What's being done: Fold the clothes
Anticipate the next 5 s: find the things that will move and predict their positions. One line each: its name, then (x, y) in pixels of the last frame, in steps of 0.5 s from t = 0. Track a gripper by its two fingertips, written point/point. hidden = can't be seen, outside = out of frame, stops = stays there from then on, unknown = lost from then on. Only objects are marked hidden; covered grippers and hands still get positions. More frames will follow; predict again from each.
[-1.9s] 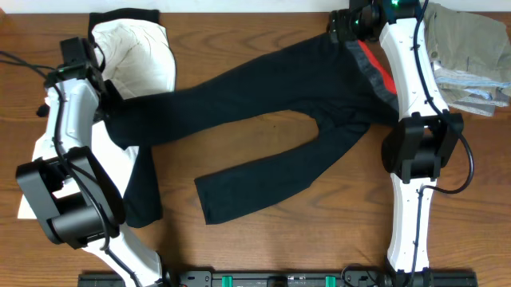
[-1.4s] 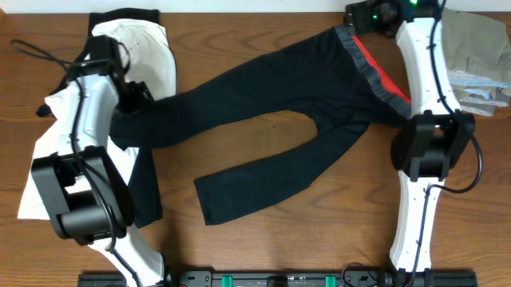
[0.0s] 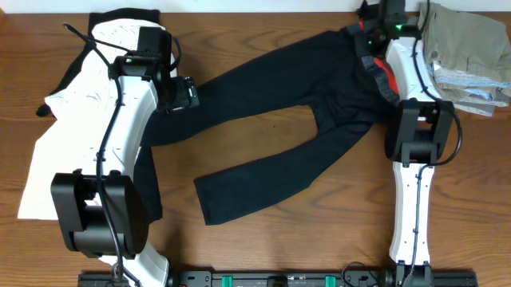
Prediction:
black leggings with red waistband: (281, 116) (295, 112) (299, 111) (299, 111) (299, 111) (299, 111) (298, 111) (295, 111) stops
robot's left gripper: (152, 106)/(190, 99) (152, 105)/(190, 98) (151, 109)/(189, 102) (164, 139)/(206, 132) (184, 173)/(222, 173) (197, 173)/(217, 177) (211, 182)/(213, 182) (180, 177)/(180, 177) (171, 158)/(172, 158) (172, 168)/(190, 167) (188, 174)/(190, 174)
robot's right gripper: (361, 43)/(362, 43) (379, 37)/(382, 36) (384, 27)/(420, 28) (407, 40)/(454, 43) (401, 45)/(447, 48) (401, 44)/(446, 47) (401, 44)/(446, 47) (401, 44)/(447, 46) (396, 53)/(440, 57) (391, 60)/(433, 64) (391, 60)/(433, 64)

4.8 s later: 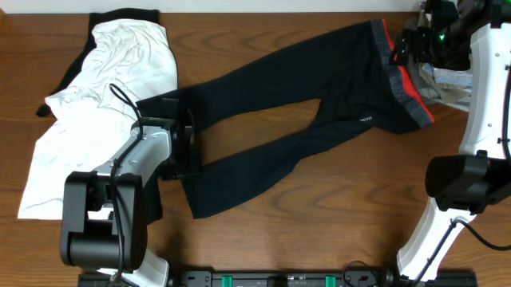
robot's left gripper: (181, 174)/(195, 173) (186, 185)/(187, 185) (168, 164)/(169, 164) (154, 172)/(155, 172) (165, 180)/(166, 180) (145, 144)/(146, 144) (166, 179)/(167, 179) (178, 202)/(199, 194) (171, 187)/(190, 177) (164, 203)/(177, 192) (167, 199)/(179, 187)

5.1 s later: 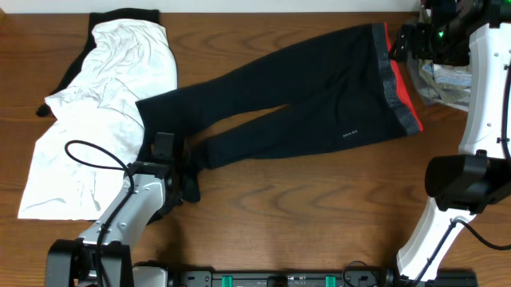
black leggings with red waistband: (290, 108) (290, 108) (290, 107) (287, 108) (283, 111) (282, 112) (282, 112) (282, 112) (283, 113) (289, 117) (298, 124)
robot's left gripper: (167, 198)/(179, 186) (168, 189)/(173, 184) (167, 177)/(168, 177) (149, 161)/(149, 161) (117, 171)/(146, 161) (136, 152)/(173, 139) (139, 134)/(176, 121) (145, 140)/(181, 128) stops
robot's right gripper: (391, 55)/(433, 58) (391, 55)/(433, 58) (391, 55)/(433, 58) (391, 56)/(432, 59) (393, 71)/(431, 77) (411, 70)/(451, 81) (403, 107)/(440, 120) (389, 119)/(422, 127) (388, 127)/(411, 132) (414, 151)/(414, 151) (429, 160)/(445, 170)

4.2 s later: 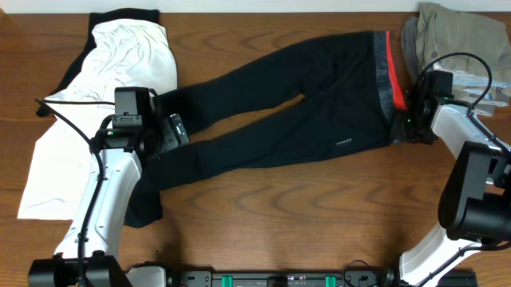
black leggings with red waistband: (283, 113) (293, 120) (302, 126) stops
robot's left gripper: (146, 141)/(181, 129) (146, 142)/(181, 129) (145, 142)/(182, 131) (140, 163)/(178, 149) (145, 197)/(172, 168) (158, 203)/(169, 179) (156, 186)/(165, 164) (171, 182)/(180, 161) (160, 202)/(170, 180) (130, 203)/(150, 171) (123, 193)/(148, 162)
robot's right gripper: (399, 133)/(400, 134) (429, 159)/(435, 163) (426, 160)/(445, 172) (427, 147)/(443, 158) (423, 158)/(434, 169) stops

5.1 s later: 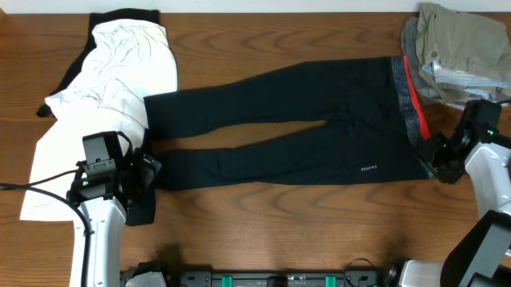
robot's left gripper: (127, 192)/(151, 161) (143, 194)/(163, 166) (152, 192)/(166, 170) (155, 188)/(168, 163) (159, 186)/(171, 161) (166, 184)/(175, 164) (162, 187)/(171, 167) (164, 184)/(172, 167) (168, 170)/(168, 169) stops

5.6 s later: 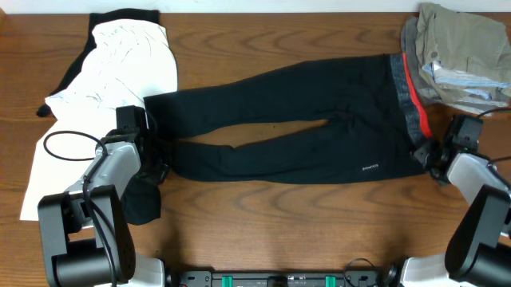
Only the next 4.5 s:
black leggings with red waistband: (303, 124) (303, 126) (307, 133) (312, 147) (309, 138) (305, 129) (304, 126) stops
robot's left gripper: (169, 165)/(169, 164) (171, 161)/(171, 161) (158, 151)/(159, 151) (143, 161)/(143, 160) (133, 151)/(134, 151) (138, 129)/(139, 128) (140, 110)/(140, 110) (142, 109)/(144, 106) (128, 117)/(155, 95) (136, 126)/(167, 110)
robot's right gripper: (422, 153)/(438, 170) (423, 162)/(423, 162) (436, 167)/(436, 168) (451, 180)/(451, 180) (467, 173)/(468, 173) (446, 124)/(447, 125) (431, 113)/(431, 113) (420, 109)/(423, 111) (408, 100)/(423, 113) (427, 86)/(458, 102)

